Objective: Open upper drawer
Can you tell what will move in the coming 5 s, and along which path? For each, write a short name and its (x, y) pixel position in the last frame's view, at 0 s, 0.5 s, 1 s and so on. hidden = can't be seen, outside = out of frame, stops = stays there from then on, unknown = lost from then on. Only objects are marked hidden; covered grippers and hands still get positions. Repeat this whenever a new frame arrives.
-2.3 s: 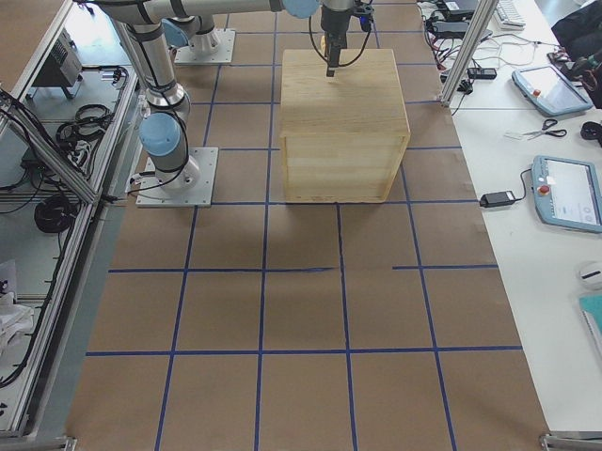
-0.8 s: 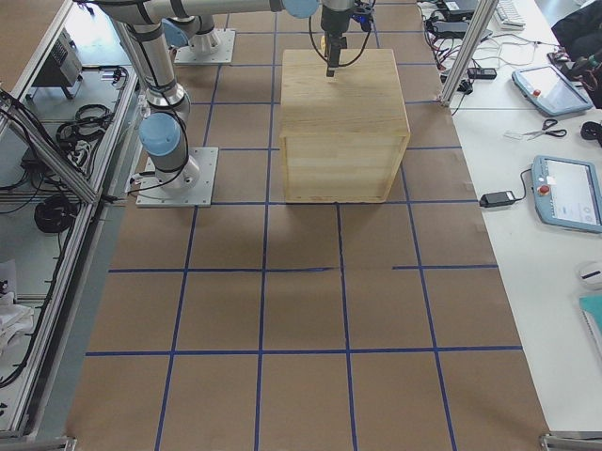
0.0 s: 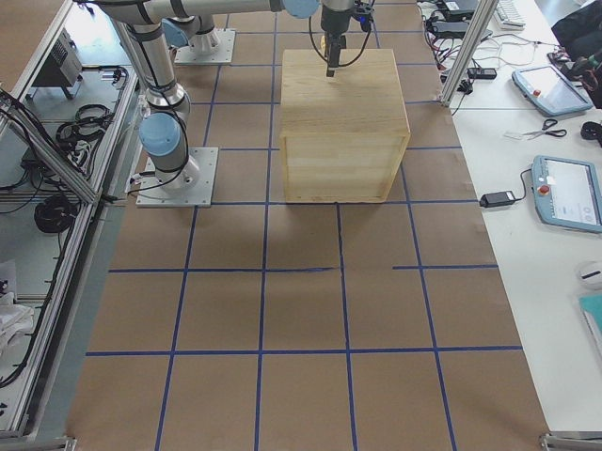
wooden upper drawer: hidden hidden (340, 90) (340, 86) (339, 83) (339, 80) (338, 77) (338, 74) stops

